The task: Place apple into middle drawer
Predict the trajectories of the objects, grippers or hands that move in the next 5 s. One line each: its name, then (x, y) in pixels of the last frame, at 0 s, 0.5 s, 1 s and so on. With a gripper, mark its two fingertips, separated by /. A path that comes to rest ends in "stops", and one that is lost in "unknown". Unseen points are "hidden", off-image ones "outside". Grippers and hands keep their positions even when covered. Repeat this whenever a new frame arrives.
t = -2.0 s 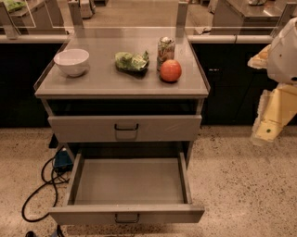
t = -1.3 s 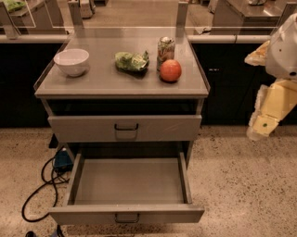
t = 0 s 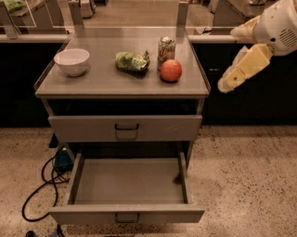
yellow-fingered robot gripper: (222, 88)/(232, 33) (201, 69)/(213, 25) (180, 50)/(195, 17) (181, 49)/(197, 15) (186, 50)/(203, 17) (175, 64)/(187, 39) (149, 79)/(161, 57) (150, 79)/(162, 58) (154, 78)/(162, 60) (158, 77)/(162, 63) (159, 76)/(161, 63)

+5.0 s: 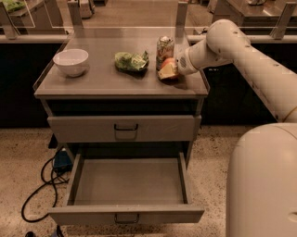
red apple: (170, 68) (175, 71) (190, 69) (189, 72) (189, 99) (190, 125) (188, 137) (185, 158) (178, 192) (165, 196) (163, 195)
yellow-fingered robot gripper: (159, 76)/(161, 63) (162, 80)/(165, 66) (176, 81)/(180, 65) (174, 84)/(178, 68) (174, 111)/(178, 95) (176, 138)/(179, 122) (175, 150)/(177, 133) (171, 172)/(174, 155) (166, 206)/(168, 190) (154, 210)/(156, 195) (152, 208)/(155, 194)

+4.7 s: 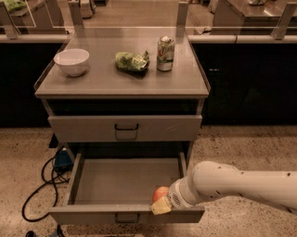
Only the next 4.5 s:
red apple: (163, 197) (164, 195) (161, 180) (154, 161) (150, 159) (148, 166) (146, 174) (145, 178) stops
yellow-fingered robot gripper: (152, 210)/(154, 195) (153, 207)/(155, 193) (150, 191)/(152, 178) (144, 170)/(147, 159) (140, 168)/(143, 156) (139, 175)/(141, 164) (137, 182)/(139, 172) (136, 186)/(138, 176) stops

